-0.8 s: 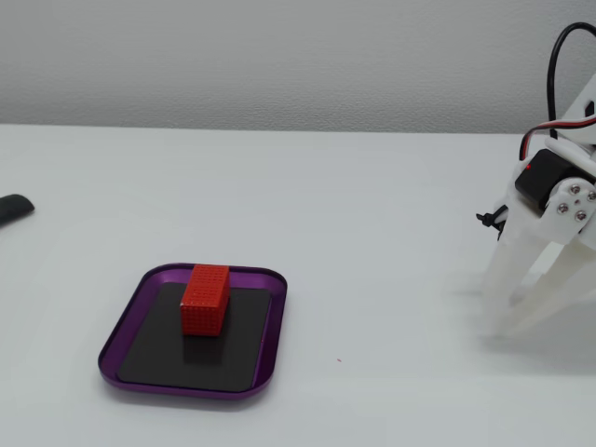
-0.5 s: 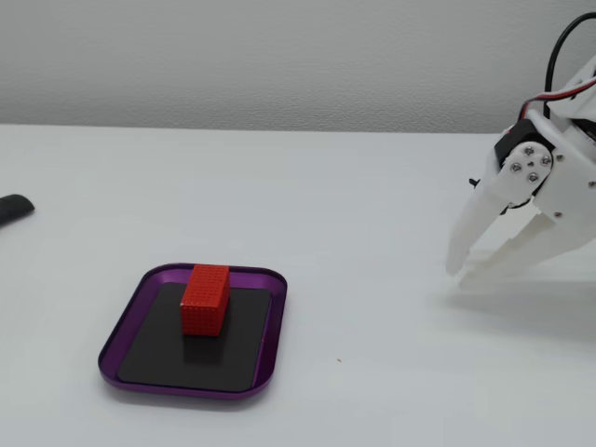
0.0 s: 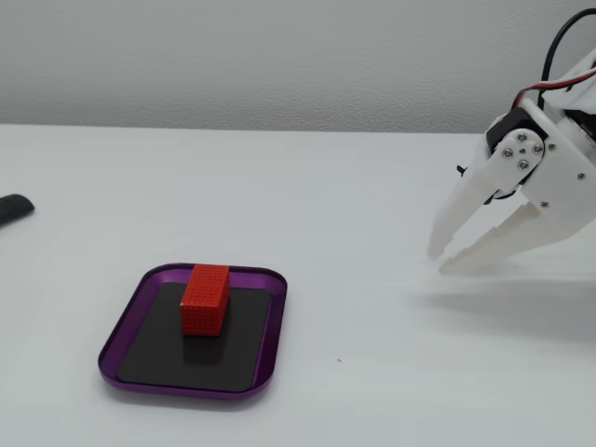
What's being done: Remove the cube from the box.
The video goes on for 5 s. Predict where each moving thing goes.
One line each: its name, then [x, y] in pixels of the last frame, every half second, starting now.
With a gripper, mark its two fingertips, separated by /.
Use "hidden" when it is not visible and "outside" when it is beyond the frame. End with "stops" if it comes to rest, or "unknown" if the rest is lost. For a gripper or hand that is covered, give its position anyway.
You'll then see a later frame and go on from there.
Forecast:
red block: [206, 300] [206, 300] [206, 300] [187, 301] [176, 302] [176, 302] [180, 302] [202, 299] [241, 283] [308, 232] [366, 199]
white robot gripper: [432, 257]/[441, 272] [402, 197]/[414, 210] [255, 193]/[329, 207] [199, 253]/[289, 266] [164, 282]/[265, 293] [143, 260]/[245, 276] [142, 293]/[240, 305] [173, 320]/[248, 324] [217, 306]/[265, 309] [280, 254]/[330, 260] [332, 207]/[387, 219]

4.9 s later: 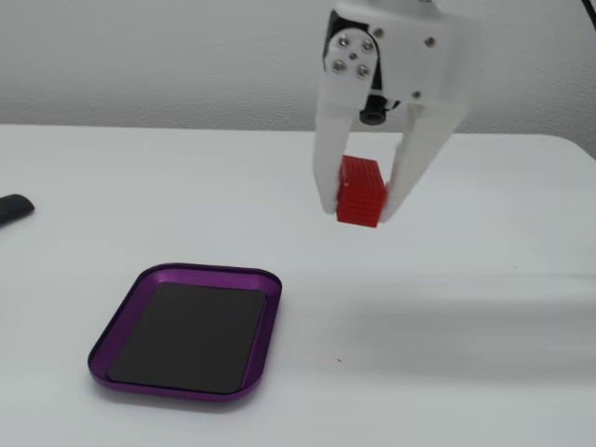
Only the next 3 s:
red block: [360, 191] [388, 233] [415, 275] [442, 318] stops
white robot gripper: [331, 212]/[383, 222] [337, 188]/[402, 207] [343, 164]/[421, 193] [349, 140]/[440, 179] [385, 201]/[460, 245] [421, 248]/[475, 287] [457, 274]/[480, 292]

